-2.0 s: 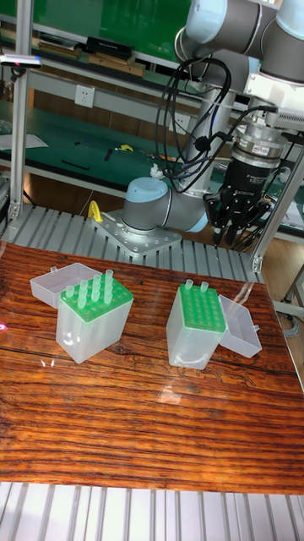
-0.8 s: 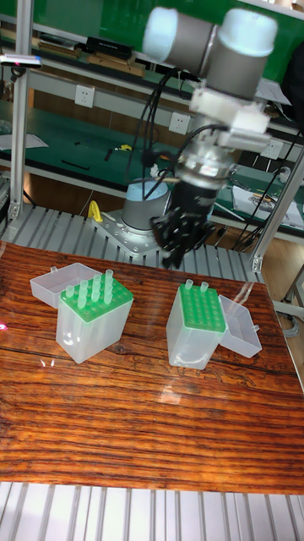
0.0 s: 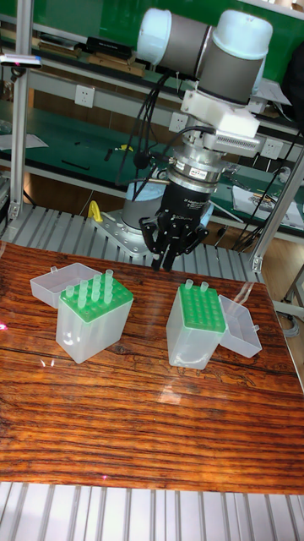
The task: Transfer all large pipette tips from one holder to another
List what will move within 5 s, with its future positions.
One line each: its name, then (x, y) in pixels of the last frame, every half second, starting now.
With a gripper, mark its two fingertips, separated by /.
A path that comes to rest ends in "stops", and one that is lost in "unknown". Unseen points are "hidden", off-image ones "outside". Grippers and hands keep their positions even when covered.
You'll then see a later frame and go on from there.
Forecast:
black two-finger gripper: (155, 269)/(167, 270) (131, 285)/(144, 284) (112, 298)/(126, 296) (110, 299)/(123, 297) (107, 301)/(121, 299) (106, 301)/(119, 298) (105, 301)/(118, 298) (105, 301)/(117, 298) (105, 302)/(116, 300) stops

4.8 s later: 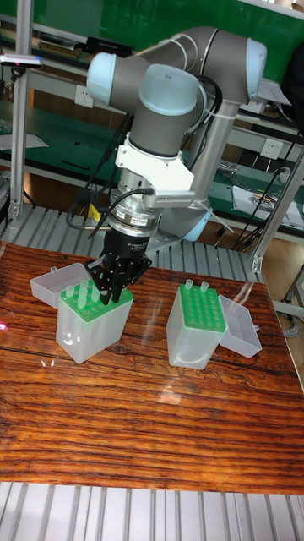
large translucent pipette tip: (105, 318) (105, 318) (106, 317) (106, 314) (107, 312) (108, 309) (110, 306) (111, 299) (113, 291) (114, 286) (113, 287)
clear tip holder with green rack: (85, 313) (85, 313) (85, 313) (85, 314) (86, 314) (88, 315) (90, 316) stops
black two-finger gripper: (105, 304)/(115, 301) (106, 303)/(115, 301) (107, 301)/(116, 300) (108, 297)/(117, 295) (110, 293)/(118, 291) (112, 290)/(120, 288) (113, 286)/(122, 285) (116, 278)/(124, 277) (118, 270)/(126, 269) (119, 263)/(128, 262) (118, 264)/(127, 263)

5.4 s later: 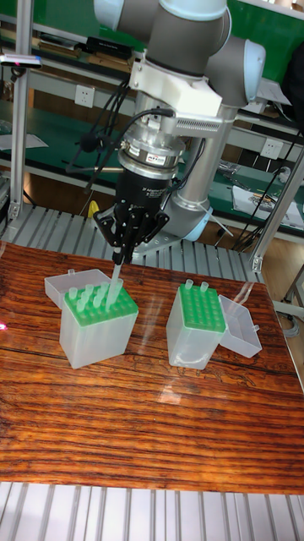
large translucent pipette tip: (112, 288) (115, 285) (119, 277) (122, 265) (144, 258) (160, 254) (167, 251) (164, 249) (167, 248) (197, 251) (204, 254)
black two-finger gripper: (117, 264)/(126, 263) (121, 260)/(130, 260) (125, 252)/(134, 251) (129, 239)/(138, 239) (150, 231)/(159, 231) (165, 226)/(175, 226) (173, 223)/(182, 224) (170, 222)/(180, 222) (174, 221)/(183, 222) (206, 225)/(214, 225) (213, 227)/(221, 228)

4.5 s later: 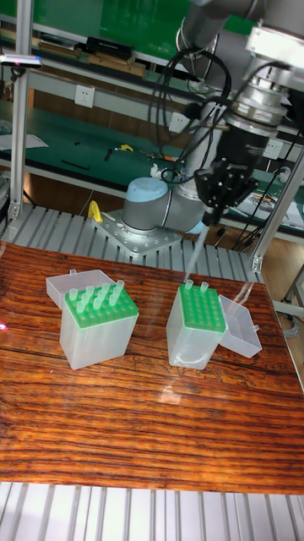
large translucent pipette tip: (197, 251) (204, 254) (212, 256) (220, 258) (229, 258) (237, 258) (234, 261) (228, 266) (226, 266) (224, 266) (223, 266)
black two-finger gripper: (206, 225)/(214, 225) (213, 227)/(221, 228) (220, 229)/(228, 230) (227, 231)/(236, 232) (236, 231)/(245, 232) (245, 231)/(254, 233) (242, 235)/(251, 237) (236, 240)/(245, 242) (233, 240)/(242, 242) (231, 241)/(240, 242) (231, 241)/(239, 242)

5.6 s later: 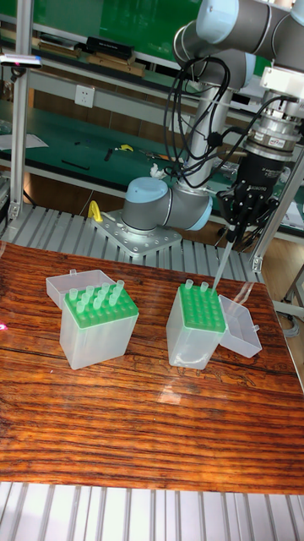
large translucent pipette tip: (222, 267) (222, 268) (222, 269) (221, 270) (221, 272) (220, 273) (214, 291) (206, 314) stops
black two-finger gripper: (229, 241)/(238, 242) (229, 243)/(238, 244) (229, 244)/(238, 245) (229, 245)/(238, 247) (228, 246)/(238, 248) (228, 247)/(238, 249) (224, 249)/(234, 250) (219, 250)/(230, 251) (199, 257)/(210, 257) (178, 265)/(190, 264) (162, 270)/(173, 270)

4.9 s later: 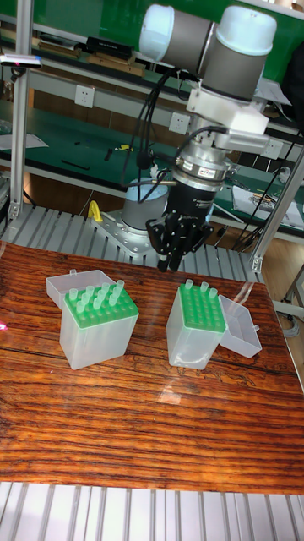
black two-finger gripper: (162, 270)/(173, 270) (144, 276)/(155, 276) (122, 283)/(133, 284) (107, 292)/(121, 292) (111, 298)/(124, 297) (115, 303)/(127, 303) (114, 303)/(126, 303) (112, 303)/(125, 302) stops

